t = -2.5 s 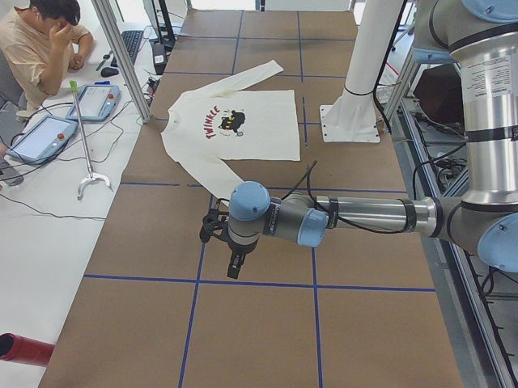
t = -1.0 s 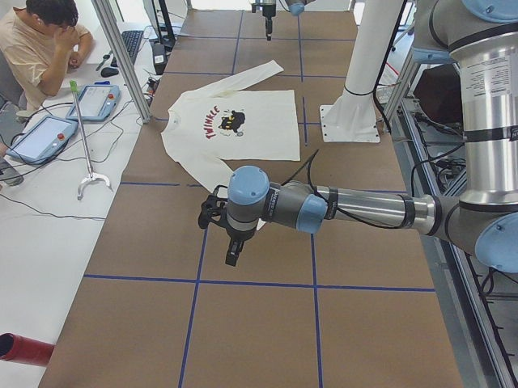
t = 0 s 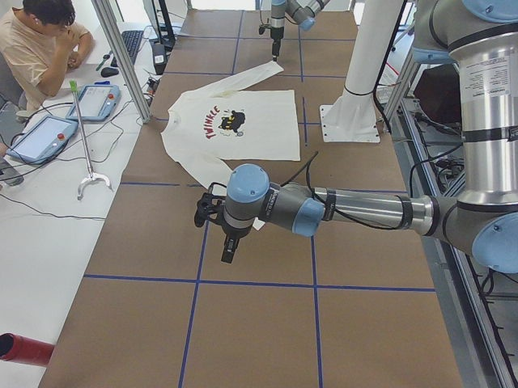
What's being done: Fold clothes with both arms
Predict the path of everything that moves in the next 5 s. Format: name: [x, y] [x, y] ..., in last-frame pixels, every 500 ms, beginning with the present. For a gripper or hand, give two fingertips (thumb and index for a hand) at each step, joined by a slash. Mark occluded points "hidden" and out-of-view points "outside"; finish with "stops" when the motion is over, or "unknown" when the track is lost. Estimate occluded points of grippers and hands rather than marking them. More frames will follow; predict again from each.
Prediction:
hand on the left: [66, 32]/[76, 30] [54, 39]/[63, 36] [42, 46]/[51, 43] [31, 53]/[38, 49] [34, 53]/[41, 49] [37, 53]/[43, 49] [34, 55]/[41, 53] [31, 58]/[37, 59] stops
robot's left gripper: [227, 257]/[235, 230] [227, 257]/[235, 229] [227, 256]/[235, 229] [227, 256]/[235, 229] [227, 256]/[235, 229] [226, 254]/[235, 227] [225, 251]/[234, 224] [222, 248]/[231, 221] [221, 248]/[231, 221] [221, 247]/[231, 220] [228, 240]/[236, 215]
robot's right gripper: [274, 62]/[277, 57] [272, 62]/[274, 57] [271, 63]/[273, 58] [271, 63]/[274, 59] [272, 63]/[273, 62] [265, 58]/[265, 58] [244, 64]/[245, 64] [247, 101]/[247, 101] [236, 134]/[236, 134] [238, 145]/[238, 145] [235, 148]/[237, 143]

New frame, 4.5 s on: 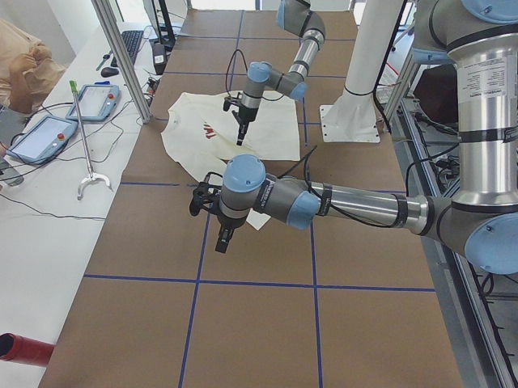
robot's left gripper: [221, 247]/[231, 220] [228, 240]/[236, 215] [245, 229]/[248, 206] [255, 225]/[256, 203] [261, 218]/[262, 196] [260, 227]/[260, 205] [254, 229]/[253, 210] [256, 228]/[255, 214] [258, 231]/[257, 218] [256, 221]/[256, 221] [245, 168]/[245, 167]
robot's right gripper: [238, 145]/[238, 145] [235, 148]/[237, 143] [221, 120]/[228, 113] [221, 81]/[227, 75] [221, 57]/[227, 52] [223, 48]/[228, 43] [229, 43]/[233, 38] stops

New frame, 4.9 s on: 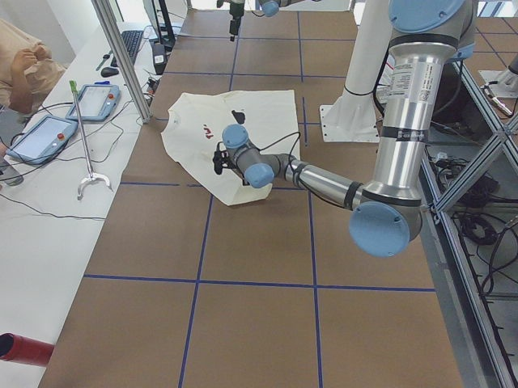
cream long-sleeve shirt: [230, 137] [229, 130] [229, 126] stops
robot's left gripper: [249, 181]/[249, 180] [234, 110]/[234, 109] [242, 84]/[242, 84] [243, 89]/[240, 79] [238, 105]/[234, 87] [237, 116]/[234, 98] [238, 117]/[234, 99] [238, 117]/[234, 99] [246, 122]/[242, 104] [293, 147]/[285, 133] [308, 160]/[299, 148]
robot's right gripper: [232, 42]/[235, 36] [236, 38]/[240, 33] [238, 36]/[242, 31] [239, 38]/[242, 33] [256, 66]/[261, 60] [283, 90]/[289, 84] [288, 94]/[293, 89] [290, 94]/[294, 90] [292, 92]/[292, 92] [291, 87]/[292, 87] [292, 87]/[292, 86]

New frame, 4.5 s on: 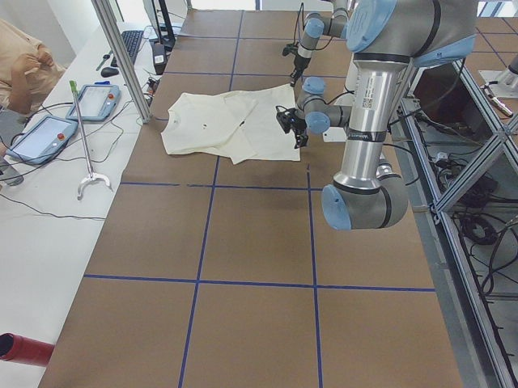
cream long-sleeve shirt: [231, 124] [231, 124] [231, 124] [231, 124] [231, 124] [233, 123] [238, 120] [241, 119] [242, 118] [238, 119] [230, 120]
robot's left gripper: [293, 147]/[285, 133] [308, 160]/[299, 148] [304, 162]/[296, 151] [301, 163]/[294, 153] [300, 164]/[295, 156] [297, 153]/[297, 153] [299, 139]/[299, 139] [317, 124]/[317, 124] [305, 113]/[305, 113] [264, 117]/[264, 116] [229, 124]/[229, 124]
robot's right gripper: [291, 87]/[292, 87] [292, 87]/[292, 86] [291, 87]/[291, 86] [291, 87]/[292, 87] [292, 87]/[292, 87] [292, 87]/[292, 86] [293, 83]/[293, 83] [309, 71]/[309, 71] [290, 63]/[290, 63] [254, 64]/[254, 64] [230, 68]/[230, 68]

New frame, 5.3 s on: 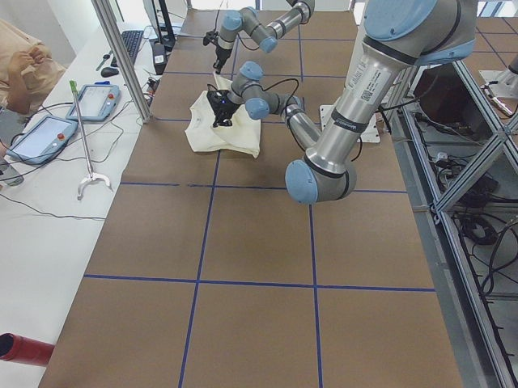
cream long-sleeve shirt: [225, 121] [224, 121] [223, 121] [223, 121] [223, 121] [223, 121] [224, 120] [239, 113] [264, 103] [271, 103] [278, 103]
robot's left gripper: [215, 127]/[214, 126] [202, 136]/[202, 136] [199, 140]/[196, 132] [198, 140]/[194, 129] [198, 139]/[194, 127] [198, 140]/[194, 128] [198, 140]/[194, 128] [200, 136]/[196, 124] [210, 122]/[206, 110] [236, 116]/[231, 104] [274, 123]/[267, 114]
robot's right gripper: [218, 74]/[218, 74] [208, 80]/[209, 80] [205, 83]/[208, 80] [224, 84]/[228, 81] [246, 86]/[252, 82] [251, 90]/[257, 86] [254, 88]/[255, 88] [274, 77]/[274, 77] [314, 67]/[314, 67] [314, 67]/[319, 63] [270, 62]/[280, 60]

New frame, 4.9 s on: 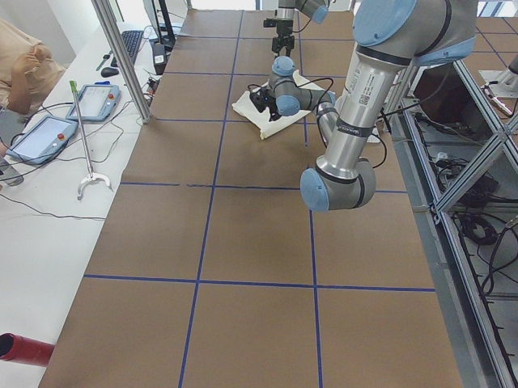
cream long-sleeve shirt: [278, 103] [278, 103] [278, 103] [278, 103] [277, 103] [275, 103] [274, 103] [245, 115] [238, 119] [234, 123] [234, 123]
robot's left gripper: [269, 121]/[262, 111] [280, 137]/[273, 129] [277, 138]/[271, 130] [272, 135]/[267, 127] [269, 133]/[264, 125] [267, 134]/[264, 129] [253, 128]/[253, 128] [205, 120]/[205, 120] [191, 118]/[189, 114] [202, 120]/[198, 111] [203, 120]/[199, 112]
robot's right gripper: [277, 62]/[287, 60] [247, 61]/[258, 60] [244, 62]/[255, 60] [245, 62]/[256, 60] [244, 62]/[255, 60] [244, 62]/[255, 60] [243, 64]/[254, 62] [237, 74]/[248, 71] [246, 88]/[256, 84] [261, 104]/[270, 98] [266, 108]/[274, 102]

